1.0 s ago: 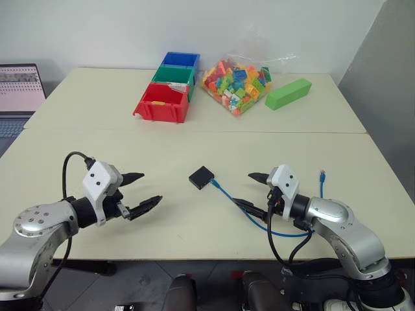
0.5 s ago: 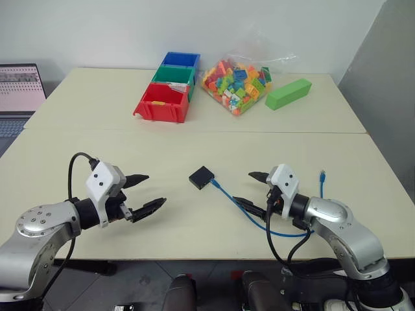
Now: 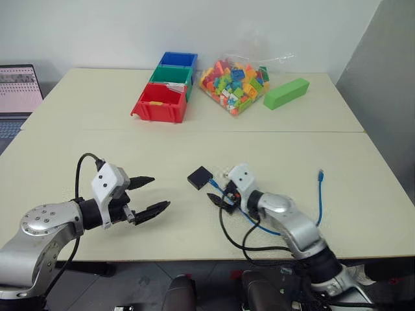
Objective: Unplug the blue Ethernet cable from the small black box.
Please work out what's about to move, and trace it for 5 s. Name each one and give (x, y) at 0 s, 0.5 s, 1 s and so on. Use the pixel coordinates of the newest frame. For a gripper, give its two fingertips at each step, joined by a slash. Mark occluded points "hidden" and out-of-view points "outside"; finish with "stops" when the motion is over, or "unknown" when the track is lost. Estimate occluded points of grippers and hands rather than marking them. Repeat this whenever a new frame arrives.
small black box: (201, 178) (202, 177) (206, 177) (191, 188) (189, 191) (188, 191) (188, 194) (188, 199) (189, 200) stops
left gripper: (155, 179)/(171, 202) (158, 183)/(172, 206) (158, 180)/(172, 201) (181, 192)/(189, 209) (189, 185)/(195, 201) (191, 189)/(194, 197) (191, 193)/(193, 200) (191, 198)/(193, 206) stops
right gripper: (224, 176)/(207, 193) (219, 176)/(208, 186) (220, 176)/(216, 181) (204, 176)/(206, 183) (202, 179)/(204, 187) (201, 178)/(203, 186) (203, 181)/(204, 192) (207, 185)/(205, 201) (203, 185)/(201, 200) (203, 186)/(201, 200) (205, 192)/(203, 199)

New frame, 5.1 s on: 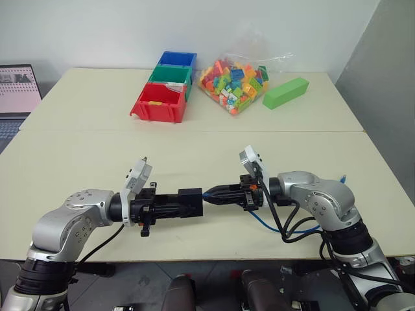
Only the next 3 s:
small black box: (191, 203) (191, 203) (182, 194) (172, 167) (154, 144) (152, 149) (152, 149)
blue Ethernet cable: (279, 210) (283, 213) (301, 201) (310, 191) stops
left gripper: (193, 201)/(195, 209) (193, 202)/(195, 209) (185, 193)/(188, 199) (173, 165)/(178, 172) (152, 142)/(161, 147) (146, 152)/(160, 157) (143, 158)/(163, 164)
right gripper: (205, 193)/(203, 198) (213, 194)/(212, 198) (243, 159)/(241, 163) (251, 138)/(243, 148) (235, 137)/(221, 158) (226, 147)/(214, 171) (226, 150)/(215, 174)

